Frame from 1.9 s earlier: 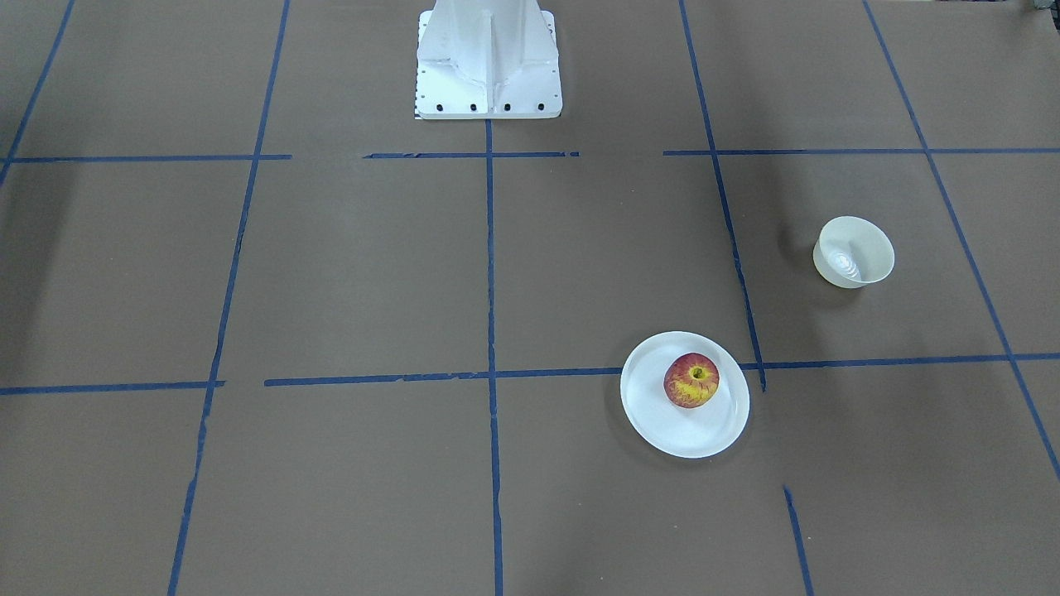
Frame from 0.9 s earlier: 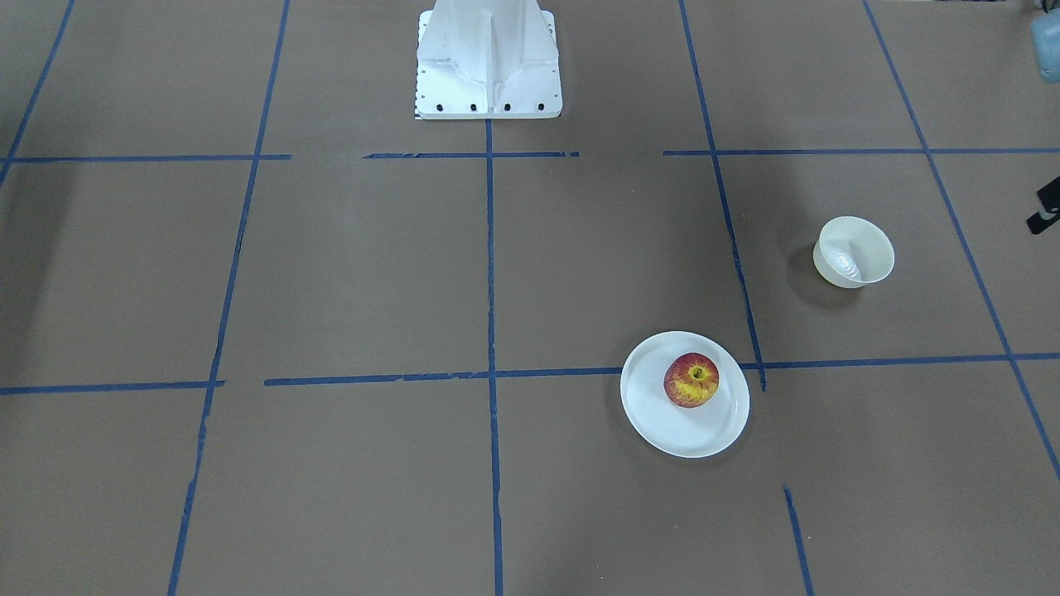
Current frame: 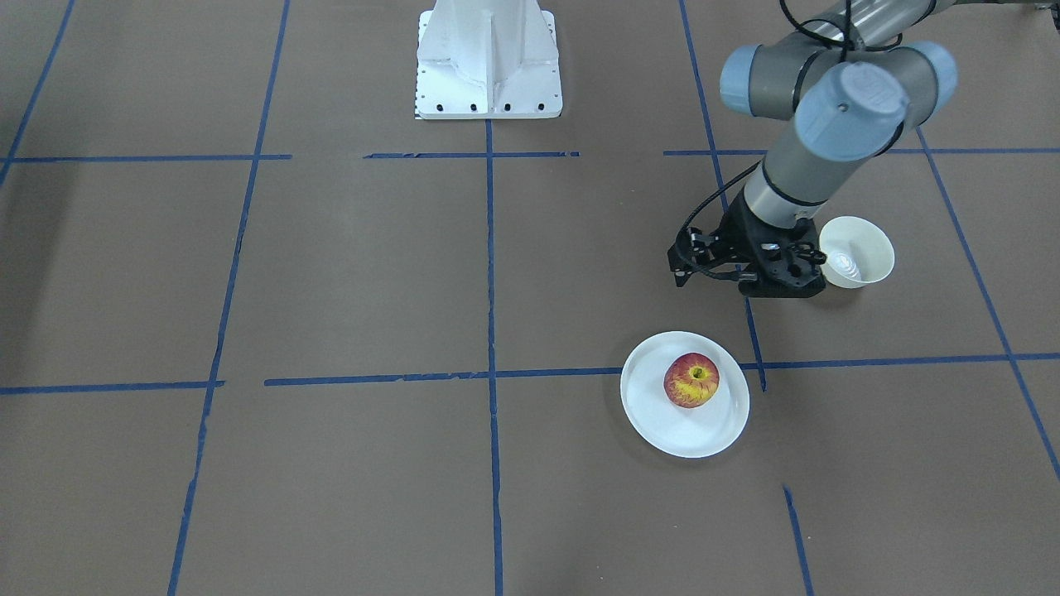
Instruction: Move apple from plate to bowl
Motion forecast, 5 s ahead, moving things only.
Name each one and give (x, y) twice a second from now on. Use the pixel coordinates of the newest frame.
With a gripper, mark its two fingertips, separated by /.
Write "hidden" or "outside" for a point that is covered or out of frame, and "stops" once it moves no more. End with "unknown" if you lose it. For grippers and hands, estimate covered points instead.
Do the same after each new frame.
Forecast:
red-yellow apple: (691, 381) (691, 381) (691, 381) (691, 381) (691, 381) (697, 373) (715, 354) (732, 335) (786, 296) (853, 250) (857, 249)
robot's left gripper: (741, 285)/(679, 284) (702, 329)/(643, 331) (718, 363)/(658, 369) (724, 380)/(664, 388) (720, 387)/(660, 395) (716, 390)/(658, 396) (706, 389)/(662, 394) (734, 362)/(685, 364) (804, 291)/(754, 288) (874, 259)/(826, 256) (895, 260)/(850, 257)

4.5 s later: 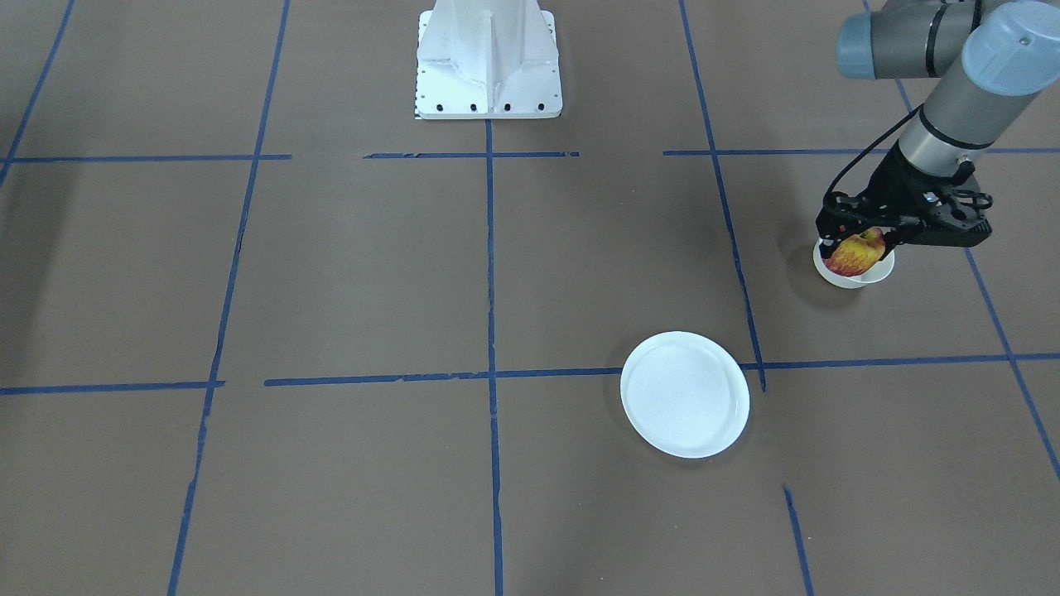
robot's left gripper: (871, 260)/(823, 257) (894, 259)/(849, 257) (901, 264)/(856, 262) (879, 260)/(836, 258) (877, 254)/(834, 253) (876, 253)/(834, 252) (878, 253)/(829, 252) (880, 248)/(824, 246) (912, 252)/(848, 242) outside/(998, 246) outside

